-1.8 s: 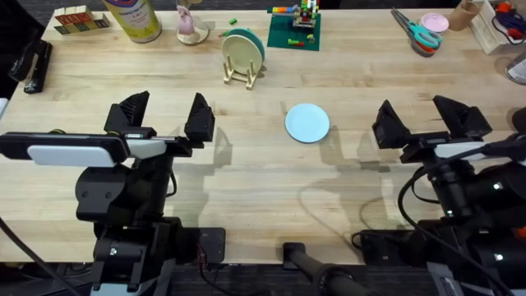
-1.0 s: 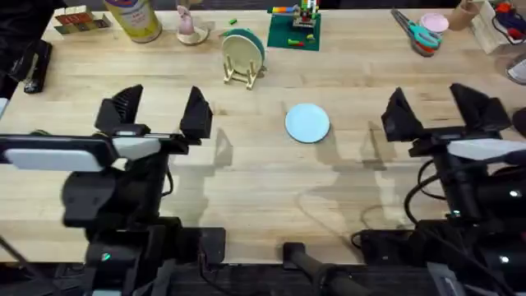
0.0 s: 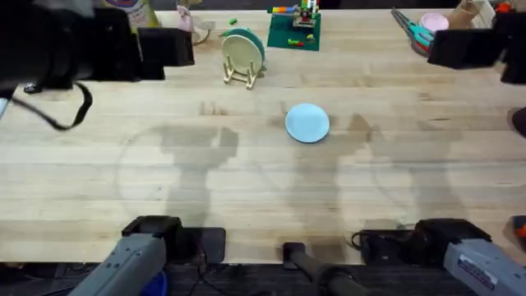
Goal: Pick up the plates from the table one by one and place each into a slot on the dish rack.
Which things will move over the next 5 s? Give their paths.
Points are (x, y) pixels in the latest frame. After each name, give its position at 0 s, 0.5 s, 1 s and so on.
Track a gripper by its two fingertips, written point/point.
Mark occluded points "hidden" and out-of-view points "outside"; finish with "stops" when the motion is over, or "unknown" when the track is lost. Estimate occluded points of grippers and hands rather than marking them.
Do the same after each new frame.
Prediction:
robot's left gripper: (117, 49)/(177, 49) (153, 70)/(200, 68) (210, 67)/(212, 66) (243, 52)/(243, 52) (279, 67)/(279, 67) (289, 95)/(289, 95) (300, 111)/(300, 111) (298, 116)/(298, 116) (298, 118)/(298, 118) stops
robot's right gripper: (438, 46)/(502, 42) (418, 53)/(474, 50) (418, 53)/(474, 50) (418, 53)/(474, 50) (418, 53)/(474, 50) (418, 53)/(474, 50) (418, 53)/(474, 50) (416, 54)/(472, 51) (413, 56)/(467, 54) (413, 56)/(467, 53) (410, 57)/(463, 55)

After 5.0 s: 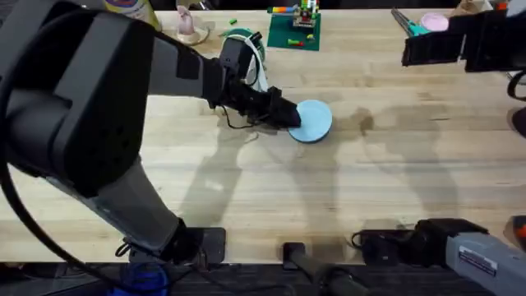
light blue plate: (310, 121) (310, 121) (310, 121) (310, 121) (310, 121) (309, 119) (312, 115) (324, 97) (350, 74) (362, 52) (363, 10)
robot's left gripper: (298, 122)/(298, 122) (298, 122)/(299, 122) (299, 122)/(299, 122) (299, 122)/(299, 122) (299, 122)/(299, 122) (298, 122)/(298, 122) (298, 121)/(298, 121) (291, 98)/(291, 98) (252, 101)/(252, 101) (217, 105)/(247, 109) (210, 100)/(252, 106)
robot's right gripper: (410, 57)/(463, 55) (374, 70)/(410, 80) (337, 96)/(359, 109) (322, 103)/(339, 118) (305, 115)/(322, 125) (315, 118)/(315, 118) (316, 118)/(316, 118) (333, 98)/(333, 98) (360, 73)/(360, 73) (373, 51)/(373, 50) (380, 1)/(380, 1)

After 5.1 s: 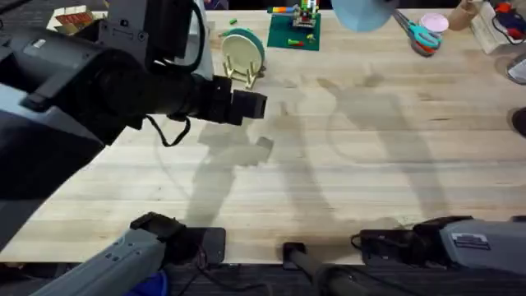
light blue plate: (362, 0) hidden hidden hidden (259, 0) (251, 7) (237, 18) (234, 28) (233, 39) (234, 46) (234, 47)
robot's right gripper: outside outside outside outside outside (252, 6)/(252, 6) (241, 17)/(241, 17) (239, 26)/(239, 26) (238, 34)/(238, 34) (239, 43)/(239, 43) (239, 43)/(239, 43)

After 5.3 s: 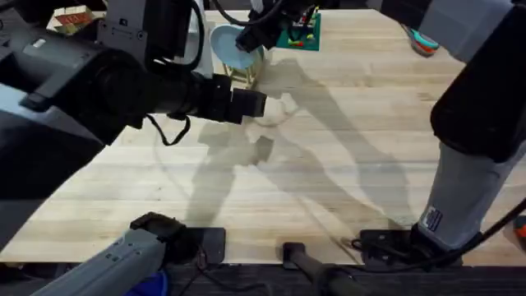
light blue plate: (233, 47) (238, 52) (238, 52) (237, 35) (236, 20) (233, 19) (231, 21) (231, 21) (231, 30) (230, 45) (231, 47)
robot's left gripper: (210, 96)/(252, 102) (210, 96)/(252, 102) (210, 96)/(252, 102) (210, 97)/(251, 104) (196, 95)/(242, 105) (195, 97)/(242, 107) stops
robot's right gripper: (240, 44)/(240, 44) (242, 47)/(242, 47) (242, 48)/(242, 48) (239, 24)/(239, 24) (242, 14)/(242, 14) (233, 18)/(233, 18) (237, 17)/(237, 17) (237, 17)/(237, 17) (235, 21)/(235, 21) (234, 38)/(234, 38) (234, 42)/(234, 42)

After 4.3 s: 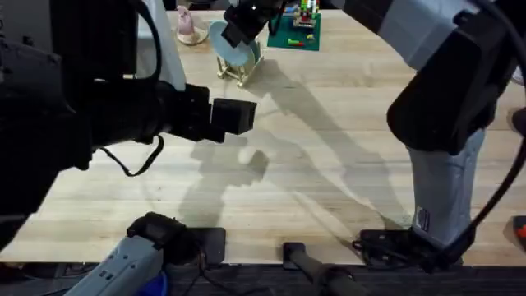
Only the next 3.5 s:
light blue plate: (230, 44) (231, 46) (231, 48) (232, 51) (232, 53) (233, 55) stops
robot's right gripper: (234, 38)/(234, 38) (234, 39)/(234, 39) (234, 43)/(234, 43) (235, 45)/(235, 45) (235, 46)/(235, 46) (233, 48)/(236, 44) (235, 50)/(239, 45) (233, 6)/outside

